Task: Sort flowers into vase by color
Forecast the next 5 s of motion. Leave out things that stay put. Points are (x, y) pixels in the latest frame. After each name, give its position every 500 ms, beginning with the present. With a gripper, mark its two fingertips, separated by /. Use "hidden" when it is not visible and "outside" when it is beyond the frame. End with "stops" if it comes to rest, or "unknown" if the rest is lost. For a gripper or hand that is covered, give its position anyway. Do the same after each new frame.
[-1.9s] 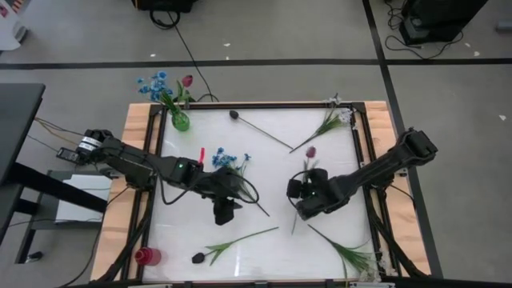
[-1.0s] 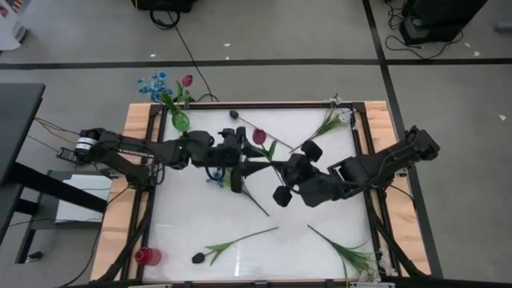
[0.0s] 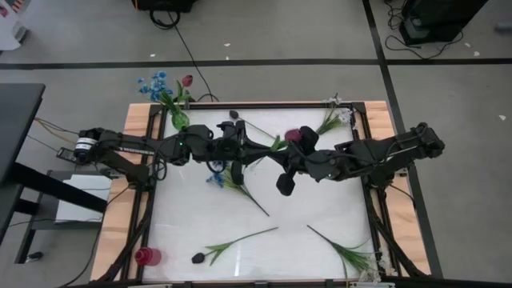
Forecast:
red tulip: (278, 146) (278, 146) (275, 140) (262, 121) (211, 82) (172, 94) (173, 91) (170, 86) (166, 81) (170, 86) (174, 91)
robot's left gripper: (271, 149)/(271, 151) (271, 147)/(271, 156) (271, 146)/(271, 152) (260, 125)/(260, 126) (213, 92)/(213, 93) (180, 101)/(181, 101) (177, 90)/(178, 90) (169, 83)/(170, 84) (169, 79)/(170, 79) (165, 85)/(173, 86) (167, 91)/(184, 94)
robot's right gripper: (268, 154)/(269, 153) (268, 154)/(268, 154) (264, 155)/(264, 155) (275, 138)/(278, 134) (311, 120)/(316, 116) (329, 114)/(333, 108) (339, 94)/(342, 89) (338, 91)/(342, 86) (336, 91)/(339, 86) (334, 88)/(337, 83) (327, 92)/(330, 88)

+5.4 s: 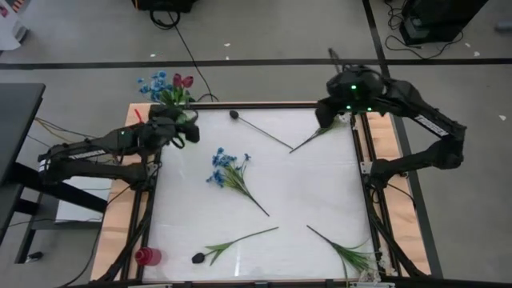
blue flower bunch: (234, 178) (234, 178) (234, 178) (234, 177) (235, 176) (235, 174) (235, 174) (235, 174) (235, 174) (230, 162) (226, 129)
robot's left gripper: (184, 113)/(197, 118) (201, 150)/(212, 156) (206, 166)/(214, 175) (206, 171)/(214, 181) (206, 170)/(214, 180) (206, 170)/(214, 180) (206, 170)/(214, 180) (206, 170)/(214, 179) (206, 170)/(214, 179) (206, 170)/(213, 179) (208, 167)/(213, 175)
robot's right gripper: (313, 107)/(316, 104) (283, 135)/(286, 131) (254, 176)/(256, 170) (248, 200)/(250, 194) (247, 199)/(250, 194) (249, 196)/(249, 196) (246, 186)/(248, 183) (245, 190)/(249, 182) (250, 189)/(251, 187) (245, 182)/(245, 181) (236, 151)/(236, 151)

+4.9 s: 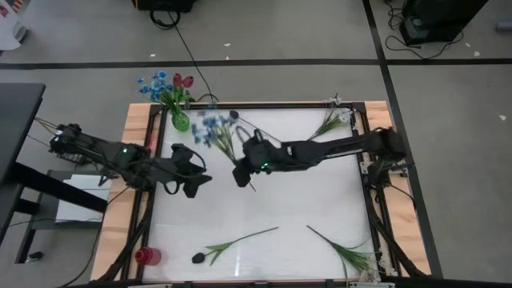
blue flower bunch: (222, 141) (237, 97) (220, 115) (206, 124) (202, 127) (163, 104) (132, 98) (154, 110) (183, 114) (174, 107) (157, 102)
robot's left gripper: (207, 169)/(212, 177) (214, 162)/(217, 172) (227, 150)/(228, 164) (229, 139)/(229, 152) (228, 143)/(228, 143) (184, 109)/(185, 110) (147, 99)/(148, 100) (176, 117)/(177, 117) (216, 126)/(216, 126) (193, 110)/(193, 111) (170, 106)/(170, 106)
robot's right gripper: (235, 161)/(235, 161) (245, 128)/(245, 128) (231, 145)/(231, 145) (231, 155)/(231, 155) (232, 152)/(232, 150) (247, 151)/(252, 145) (249, 148)/(252, 141) (251, 135)/(254, 127) (254, 129)/(255, 122) (263, 134)/(265, 126) (265, 111)/(268, 105)

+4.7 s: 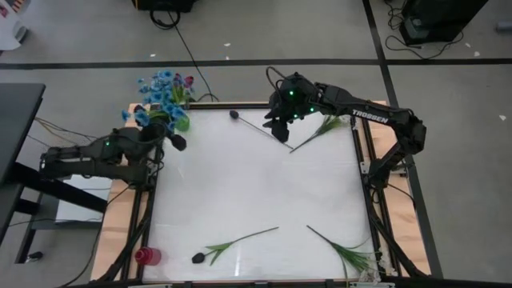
red tulip: (178, 95) (178, 95) (178, 95) (178, 94) (182, 95) (184, 99) (186, 102) stops
blue flower bunch: (158, 104) (155, 99) (154, 94) (156, 91) (159, 96) (167, 102) (172, 106) stops
green vase with flowers: (179, 119) (179, 119) (179, 119) (180, 119) (185, 121) (187, 123) stops
robot's left gripper: (178, 109)/(179, 109) (174, 101)/(174, 101) (168, 95)/(168, 95) (168, 93)/(169, 93) (171, 100)/(178, 101) (177, 117)/(189, 121) (164, 107)/(178, 110) (149, 121)/(163, 126) (155, 140)/(163, 144) (171, 140)/(170, 144) (206, 173)/(202, 178)
robot's right gripper: (263, 125)/(265, 118) (265, 100)/(268, 93) (269, 96)/(273, 91) (270, 97)/(273, 91) (272, 95)/(276, 90) (276, 100)/(281, 95) (273, 97)/(277, 92) (274, 102)/(279, 98) (275, 109)/(280, 104) (275, 122)/(279, 117) (281, 135)/(285, 129)

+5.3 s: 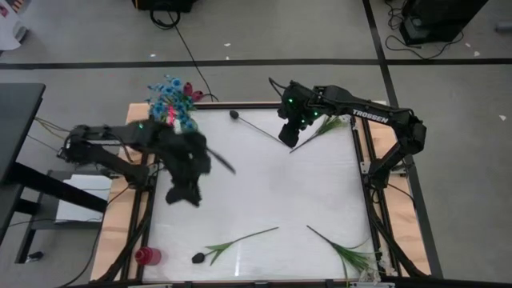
red vase: (148, 256) (148, 256) (148, 256) (148, 256) (148, 256) (151, 253) (160, 246) (169, 240) (175, 235) (180, 231) (183, 229)
robot's left gripper: (198, 201)/(196, 207) (175, 232)/(181, 240) (151, 245)/(153, 256) (142, 259)/(145, 270) (149, 247)/(149, 262) (140, 246)/(140, 262) (144, 247)/(144, 256) (164, 233)/(164, 242) (175, 220)/(178, 235) (175, 213)/(180, 230) (214, 164)/(225, 173)
robot's right gripper: (281, 136)/(285, 130) (280, 142)/(283, 135) (279, 145)/(282, 137) (277, 143)/(280, 136) (277, 144)/(280, 137) (277, 145)/(280, 137) (276, 144)/(280, 137) (278, 145)/(281, 138) (279, 146)/(282, 138) (281, 143)/(284, 136) (298, 139)/(305, 136)

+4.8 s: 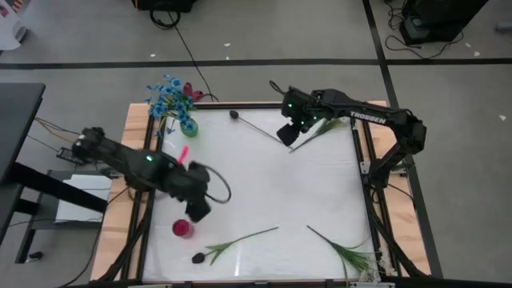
white flower bunch: (328, 125) (328, 125) (328, 125) (326, 127) (313, 123) (292, 115) (282, 122) (280, 128) (284, 131) (260, 147) (217, 172)
robot's left gripper: (198, 191)/(207, 204) (216, 154)/(227, 164) (208, 137)/(216, 149) (204, 136)/(211, 149) (204, 134)/(211, 147) (217, 128)/(222, 141) (254, 128)/(257, 143) (281, 132)/(283, 147) (283, 133)/(283, 135) (264, 136)/(264, 136) (223, 163)/(223, 164)
robot's right gripper: (286, 136)/(292, 132) (308, 137)/(316, 138) (318, 131)/(324, 135) (321, 133)/(327, 137) (313, 133)/(314, 133) (285, 116)/(285, 116) (277, 134)/(277, 134) (277, 147)/(277, 146) (277, 149)/(277, 149) (277, 156)/(277, 149) (277, 165)/(278, 157)

